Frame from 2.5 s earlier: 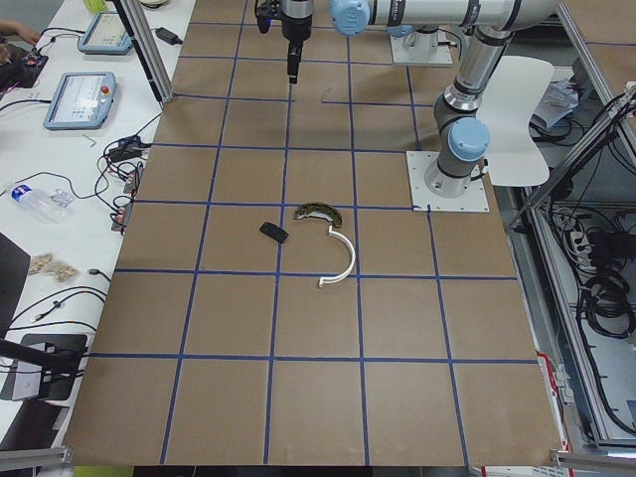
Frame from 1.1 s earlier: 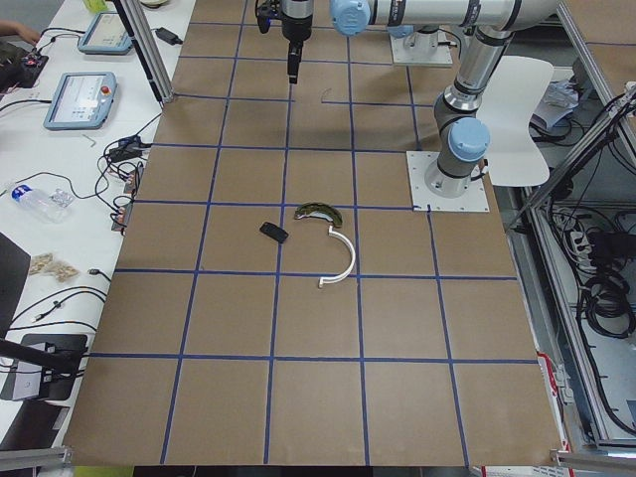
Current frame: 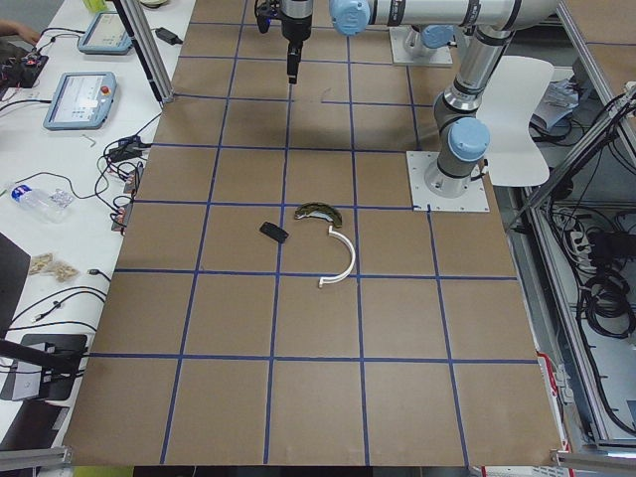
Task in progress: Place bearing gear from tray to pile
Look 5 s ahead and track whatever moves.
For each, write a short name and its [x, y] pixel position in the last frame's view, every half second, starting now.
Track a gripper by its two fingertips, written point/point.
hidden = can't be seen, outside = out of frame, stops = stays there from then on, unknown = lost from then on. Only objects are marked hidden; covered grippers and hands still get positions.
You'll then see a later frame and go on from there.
robot's left gripper: [293, 84]/[297, 64] [293, 84]/[297, 64] [293, 84]/[297, 64] [293, 84]/[297, 64] [291, 78]/[294, 60] [288, 84]/[291, 68] [287, 102]/[289, 87] [286, 111]/[288, 96] [289, 114]/[290, 100] [289, 114]/[290, 103] [287, 111]/[288, 107]
robot's right gripper: [292, 33]/[294, 30] [289, 79]/[290, 76] [287, 84]/[291, 76] [286, 28]/[289, 15] outside outside outside outside outside outside outside

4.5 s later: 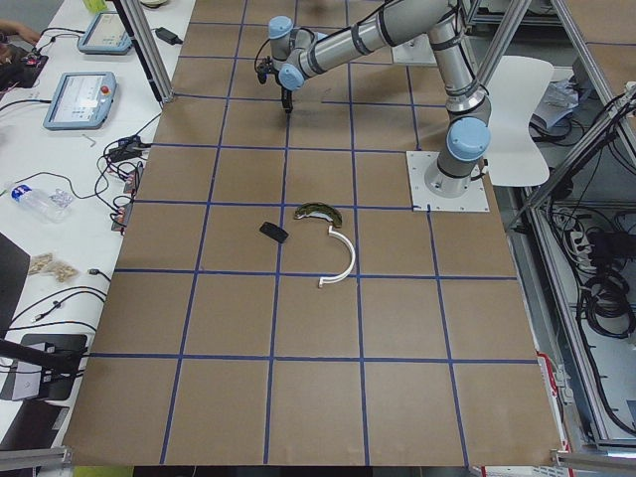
small black bearing gear: [290, 106] [283, 116] [276, 128] [277, 178] [278, 209] [279, 215] stops
robot's left gripper: [289, 114]/[290, 104] [287, 111]/[287, 107] [275, 133]/[276, 128] [273, 185]/[275, 180] [278, 216]/[280, 210] [274, 218]/[279, 205] [263, 200]/[273, 179] [268, 170]/[275, 150] [277, 120]/[280, 103] [287, 108]/[287, 92] [289, 109]/[288, 95]
robot's right gripper: outside outside outside outside [300, 14]/[300, 11] [293, 69]/[294, 66] [295, 95]/[296, 91] [284, 63]/[288, 53] [292, 8]/outside outside outside

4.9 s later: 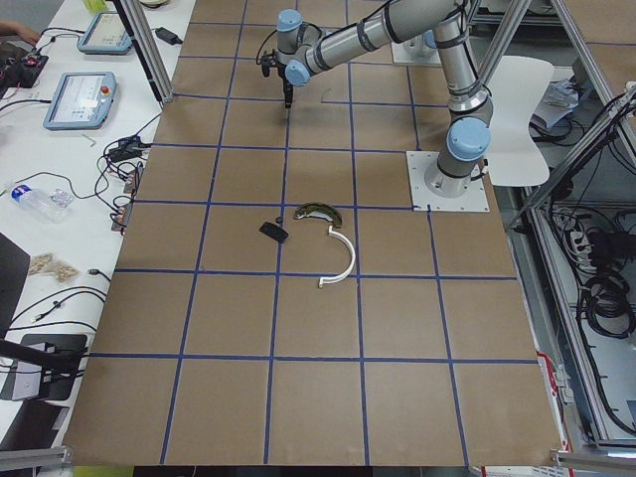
small black bearing gear: [289, 102] [286, 103] [284, 103] [284, 128] [289, 175] [293, 222] [296, 248] stops
robot's left gripper: [289, 109]/[288, 94] [289, 109]/[288, 101] [286, 106]/[286, 102] [272, 123]/[273, 119] [275, 172]/[276, 167] [290, 230]/[292, 224] [296, 251]/[298, 245] [290, 240]/[295, 225] [288, 178]/[296, 156] [293, 103]/[296, 82] [298, 86]/[299, 66]

